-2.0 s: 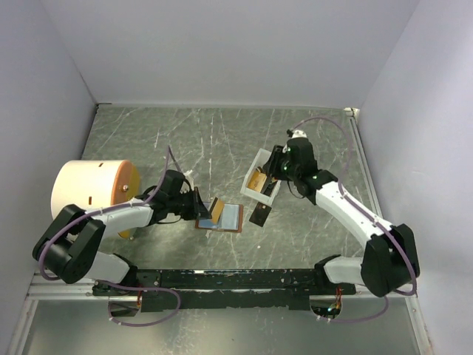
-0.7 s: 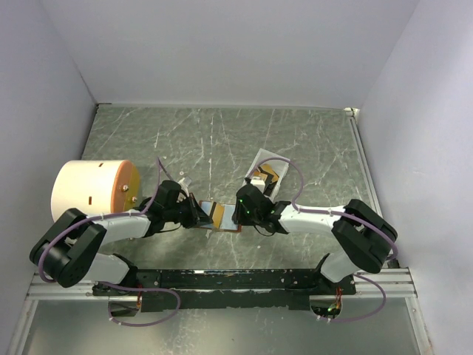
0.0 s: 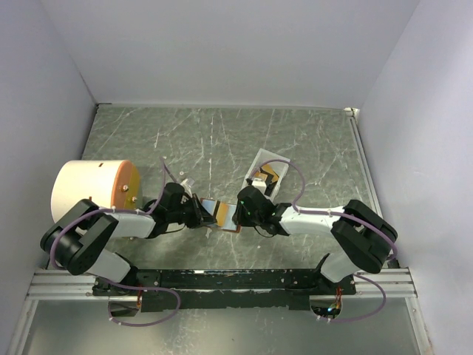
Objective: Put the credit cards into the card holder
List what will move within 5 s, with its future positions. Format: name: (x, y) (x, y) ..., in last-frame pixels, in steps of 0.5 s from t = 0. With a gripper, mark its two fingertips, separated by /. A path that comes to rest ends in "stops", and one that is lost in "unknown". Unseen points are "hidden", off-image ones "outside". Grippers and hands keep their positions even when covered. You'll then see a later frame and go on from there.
gold card with black stripe: (220, 214) (220, 214) (220, 214) (220, 214) (220, 214) (226, 216) (230, 218) (229, 218) (228, 218) (230, 219) hidden
robot's left gripper: (215, 221)/(215, 221) (215, 225)/(219, 223) (207, 220)/(216, 217) (203, 214)/(215, 211) (208, 210)/(220, 207) (220, 210)/(220, 210) (217, 213)/(226, 211) (191, 206)/(208, 206) (183, 211)/(202, 212) (195, 212)/(196, 212) (198, 216)/(198, 216)

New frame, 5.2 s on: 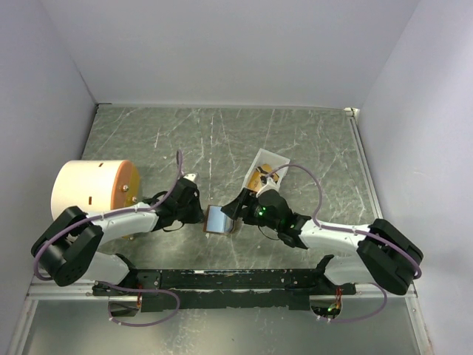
robot's left gripper: (203, 217)/(204, 217) (209, 221)/(211, 221) (208, 221)/(213, 220) (205, 216)/(212, 215) (201, 216)/(206, 216) (204, 220)/(210, 220) (196, 217)/(202, 217) (199, 215)/(209, 215) (201, 214)/(212, 215) (208, 211)/(213, 212) (215, 212)/(215, 212)
robot's right gripper: (222, 208)/(235, 212) (214, 212)/(225, 213) (219, 217)/(225, 216) stops

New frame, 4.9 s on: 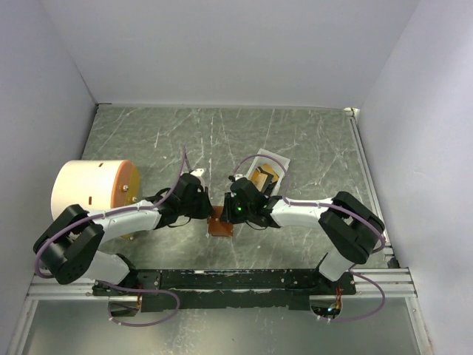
robot's left gripper: (214, 212)/(214, 212) (205, 209)/(214, 209) (209, 208)/(212, 208) (215, 209)/(217, 209) stops
robot's right gripper: (221, 219)/(223, 219) (220, 219)/(223, 219) (220, 219)/(223, 219) (218, 219)/(222, 219) (212, 215)/(217, 215) (211, 216)/(215, 216) (212, 216)/(212, 216) (215, 216)/(216, 216) (217, 218)/(218, 218) stops

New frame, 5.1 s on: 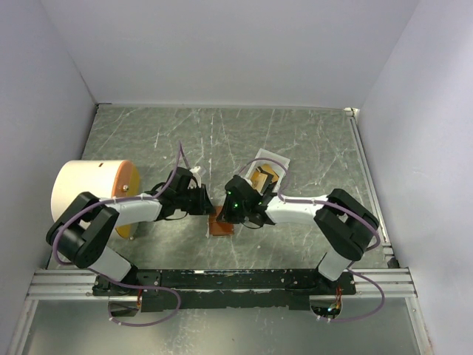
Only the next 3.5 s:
robot's left gripper: (213, 211)/(215, 211) (213, 210)/(214, 210) (215, 216)/(215, 216) (216, 216)/(216, 216) (217, 205)/(220, 205) (194, 170)/(215, 174) (182, 179)/(202, 184) (182, 185)/(202, 189)
robot's right gripper: (218, 219)/(219, 219) (218, 219)/(219, 219) (218, 219)/(218, 220) (219, 219)/(219, 219) (221, 208)/(229, 209) (240, 188)/(265, 190) (259, 183)/(284, 187) (258, 184)/(284, 189)

